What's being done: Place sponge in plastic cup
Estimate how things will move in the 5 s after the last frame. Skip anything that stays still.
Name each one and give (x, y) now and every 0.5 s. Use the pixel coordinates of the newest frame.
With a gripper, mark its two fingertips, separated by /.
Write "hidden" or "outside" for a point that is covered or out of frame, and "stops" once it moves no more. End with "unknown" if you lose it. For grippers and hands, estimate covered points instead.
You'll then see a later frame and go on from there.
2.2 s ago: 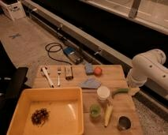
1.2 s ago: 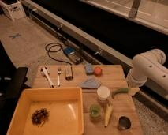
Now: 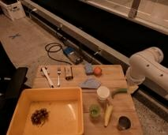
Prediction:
robot's right gripper: (129, 94)/(125, 78) (114, 80)/(110, 65) (107, 77)/(104, 62) (106, 76)/(104, 62) (100, 73)/(101, 60) (94, 70)/(97, 59) (92, 69)/(96, 58) (89, 70)/(94, 60) (86, 71)/(92, 63) (86, 69)/(93, 62) (85, 69)/(93, 62)

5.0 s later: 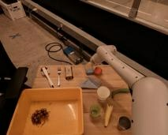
blue sponge: (89, 69) (89, 69) (89, 69) (88, 69) (88, 69) (88, 69) (88, 69) (88, 69) (89, 68) (91, 67) (94, 65)
robot's right gripper: (85, 69)/(93, 62) (84, 69)/(92, 63) (86, 69)/(93, 63) (86, 72)/(94, 66) (88, 71)/(92, 68) (90, 70)/(90, 69) (90, 70)/(91, 69) (90, 70)/(91, 69) (90, 70)/(91, 69) (91, 67)/(91, 67) (90, 63)/(91, 62)

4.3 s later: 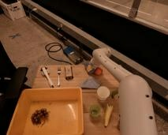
blue sponge: (90, 68) (93, 66) (96, 64) (98, 64) (99, 68) (100, 72) (100, 77) (100, 84) (99, 91) (98, 99) (96, 105)
robot's right gripper: (91, 69)/(91, 69) (91, 64)/(91, 64) (94, 63)/(94, 62) (99, 68)/(100, 68) (100, 70)/(101, 69) (100, 72)/(100, 71) (101, 84)/(102, 83) (102, 88)/(102, 87) (100, 93)/(101, 92) (100, 104)/(101, 103) (98, 108)/(99, 107)

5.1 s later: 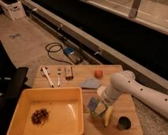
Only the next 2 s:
robot's right gripper: (98, 109)/(98, 108) (95, 114)/(97, 108) (93, 115)/(98, 105) (93, 113)/(98, 103) (95, 110)/(100, 99)

